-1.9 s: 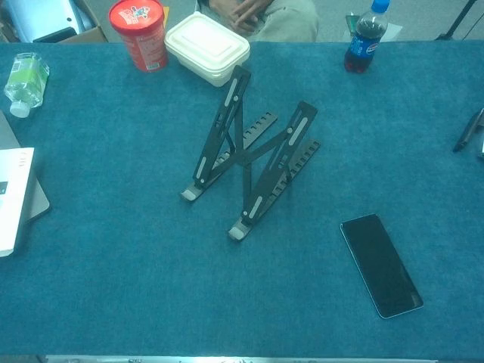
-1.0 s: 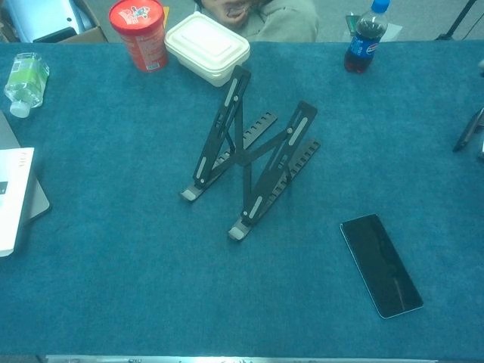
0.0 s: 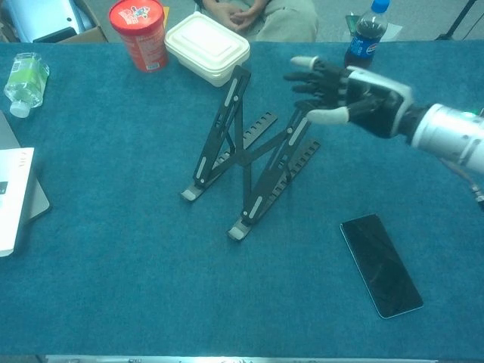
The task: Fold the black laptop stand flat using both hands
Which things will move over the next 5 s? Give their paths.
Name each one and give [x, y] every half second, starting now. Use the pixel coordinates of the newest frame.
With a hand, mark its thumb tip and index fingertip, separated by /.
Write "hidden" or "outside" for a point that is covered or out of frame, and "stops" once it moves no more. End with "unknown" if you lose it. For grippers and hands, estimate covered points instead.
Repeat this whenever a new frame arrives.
black laptop stand: [249, 157] [248, 157] [241, 159] [235, 166] [231, 171] [231, 171] [230, 172] [228, 174] [225, 177] stops
left robot hand: outside outside outside [45, 144]/[73, 96] [106, 152]/[142, 108] [145, 161]/[183, 116] [165, 169]/[199, 123] [162, 175]/[194, 131] [153, 185]/[182, 147] [148, 192]/[177, 156] [144, 195]/[176, 158]
right robot hand: [309, 116]/[292, 61] [275, 144]/[249, 86] [251, 163]/[217, 98] [228, 184]/[188, 112] [218, 197]/[176, 122] [215, 197]/[173, 125] [212, 196]/[172, 128] [211, 202]/[168, 135] [215, 205]/[171, 135] [221, 204]/[178, 133] [237, 204]/[195, 136]
human hand on the right: [237, 13]/[234, 21] [239, 14]/[236, 24] [248, 10]/[242, 19] [245, 10]/[242, 18] stops

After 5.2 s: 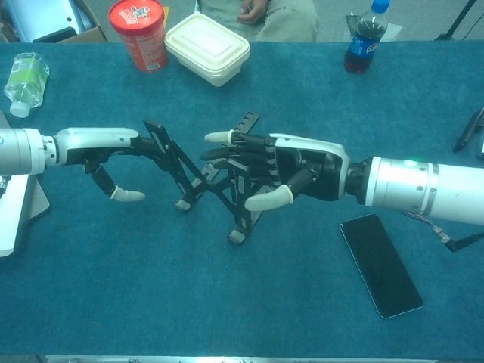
black laptop stand: [224, 178] [224, 180] [227, 182] [226, 184] [230, 179] [235, 191] [235, 191] [235, 191] [235, 191] [237, 190] [245, 181]
left robot hand: [143, 197]/[175, 159] [142, 198]/[184, 161] [142, 195]/[183, 159] [141, 196]/[185, 160] [140, 194]/[177, 159] [140, 182]/[183, 145] [134, 167]/[177, 123] [151, 172]/[184, 128] [160, 180]/[191, 143] [190, 181]/[213, 147] [205, 171]/[227, 135]
right robot hand: [247, 204]/[206, 138] [257, 228]/[215, 163] [266, 226]/[225, 160] [271, 244]/[228, 178] [280, 237]/[234, 169] [306, 204]/[258, 134] [319, 173]/[270, 97] [317, 116]/[272, 29] [324, 103]/[282, 15] [337, 89]/[296, 1] [349, 79]/[309, 0]

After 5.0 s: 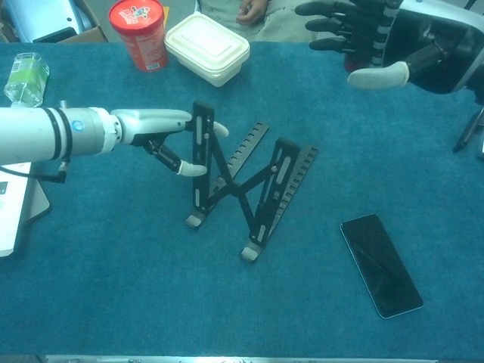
black laptop stand: [245, 181] [253, 182] [254, 186] [254, 186] [254, 186] [254, 186] [254, 186] [254, 186] [254, 186] [253, 185] [249, 184]
left robot hand: [205, 171]/[227, 135] [183, 158]/[215, 111] [153, 157]/[192, 114] [142, 156]/[178, 122] [151, 161]/[188, 122] [165, 172]/[203, 125] [173, 181]/[208, 136] [179, 188]/[212, 144] [180, 190]/[211, 146] stops
right robot hand: [349, 79]/[309, 0] [346, 93]/[306, 1] [341, 144]/[295, 54] [348, 190]/[294, 121] [349, 199]/[292, 142] [340, 196]/[285, 144] [331, 197]/[277, 149] [319, 196]/[266, 152] [305, 195]/[253, 152] [300, 190]/[249, 147] [295, 184]/[246, 141]
human hand on the right: [241, 11]/[237, 20] [241, 11]/[237, 20] [243, 13]/[241, 22] [246, 15]/[244, 24] [254, 12]/[250, 21] [259, 10]/[251, 17] [256, 11]/[245, 16] [258, 11]/[247, 16] [260, 10]/[248, 16] stops

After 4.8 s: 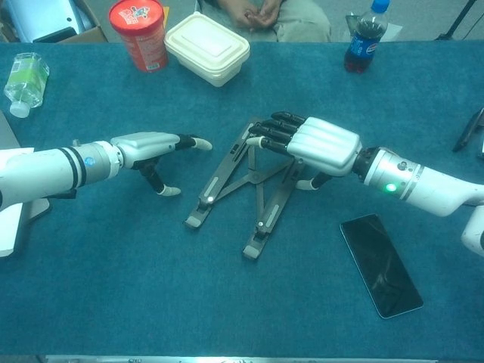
black laptop stand: [251, 185] [246, 183] [244, 182] [245, 181] [246, 183] [249, 187] [248, 189] [244, 188] [245, 191] [244, 193] [242, 194]
left robot hand: [179, 191]/[211, 147] [179, 195]/[212, 152] [178, 199]/[212, 156] [179, 204]/[214, 159] [178, 208]/[216, 163] [179, 213]/[218, 172] [175, 208]/[219, 166] [154, 178]/[197, 128] [137, 155]/[176, 100] [117, 135]/[151, 74] [105, 126]/[137, 63]
right robot hand: [296, 185]/[247, 142] [292, 181]/[243, 139] [289, 179]/[240, 136] [290, 176]/[240, 133] [290, 175]/[240, 131] [288, 174]/[237, 129] [285, 171]/[236, 126] [281, 166]/[228, 117] [291, 175]/[228, 136] [286, 184]/[214, 160] [279, 190]/[204, 173]
human hand on the left: [256, 12]/[256, 23] [256, 12]/[256, 23] [255, 11]/[258, 22] [253, 9]/[258, 18] [252, 9]/[256, 17] [253, 9]/[257, 17] [240, 5]/[244, 15] [234, 4]/[238, 15] [247, 9]/[252, 20] [253, 11]/[258, 22] [253, 11]/[258, 22]
human hand on the right: [260, 12]/[250, 18] [260, 12]/[250, 18] [257, 9]/[248, 14] [252, 4]/[244, 11] [249, 2]/[242, 12] [250, 2]/[244, 11] [237, 2]/[232, 8] [236, 4]/[230, 11] [248, 8]/[244, 15] [253, 9]/[250, 17] [253, 9]/[250, 17]

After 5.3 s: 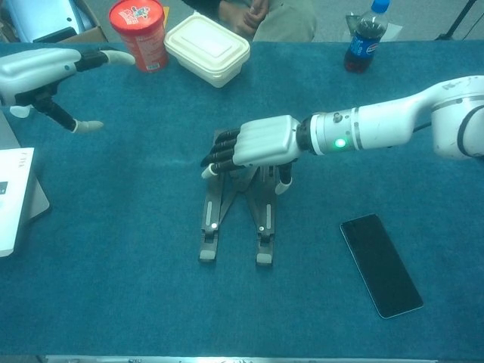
black laptop stand: [240, 195] [240, 195] [239, 195] [236, 195] [234, 195] [234, 195] [238, 195] [244, 194] [250, 192] stops
left robot hand: [102, 125]/[134, 61] [104, 128]/[136, 64] [101, 128]/[132, 64] [99, 126]/[130, 62] [98, 126]/[129, 62] [98, 127]/[129, 63] [101, 129]/[132, 66] [102, 129]/[133, 66] [101, 127]/[132, 63] [86, 108]/[116, 39] [30, 75]/[64, 4]
right robot hand: [278, 192]/[203, 176] [281, 195]/[206, 180] [279, 198]/[204, 184] [274, 200]/[198, 186] [271, 200]/[196, 185] [270, 200]/[194, 184] [269, 200]/[194, 181] [270, 197]/[195, 176] [271, 191]/[197, 166] [290, 153]/[224, 110] [404, 92]/[372, 13]
human hand on the left: [253, 11]/[258, 22] [253, 11]/[258, 22] [253, 11]/[258, 22] [253, 11]/[258, 22] [253, 11]/[258, 22] [253, 11]/[258, 22] [253, 11]/[258, 22] [253, 11]/[258, 22] [252, 10]/[258, 21] [248, 6]/[258, 18] [216, 20]/[197, 25]
human hand on the right: [253, 9]/[250, 17] [253, 9]/[250, 17] [253, 9]/[250, 17] [253, 9]/[250, 17] [253, 9]/[250, 17] [253, 9]/[250, 17] [253, 9]/[250, 17] [252, 9]/[249, 17] [251, 9]/[249, 16] [244, 2]/[244, 8] [347, 36]/[392, 30]

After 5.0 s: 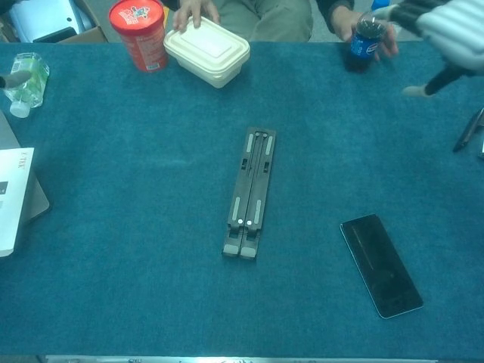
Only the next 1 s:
cream lidded food container: [207, 51] [265, 62] [404, 67]
Pepsi bottle: [366, 39] [381, 25] [351, 5]
human hand on the left: [216, 20]/[197, 25] [252, 37]/[235, 50] [382, 44]/[377, 61]
human hand on the right: [347, 36]/[392, 30] [369, 30]/[399, 26] [340, 8]/[367, 6]

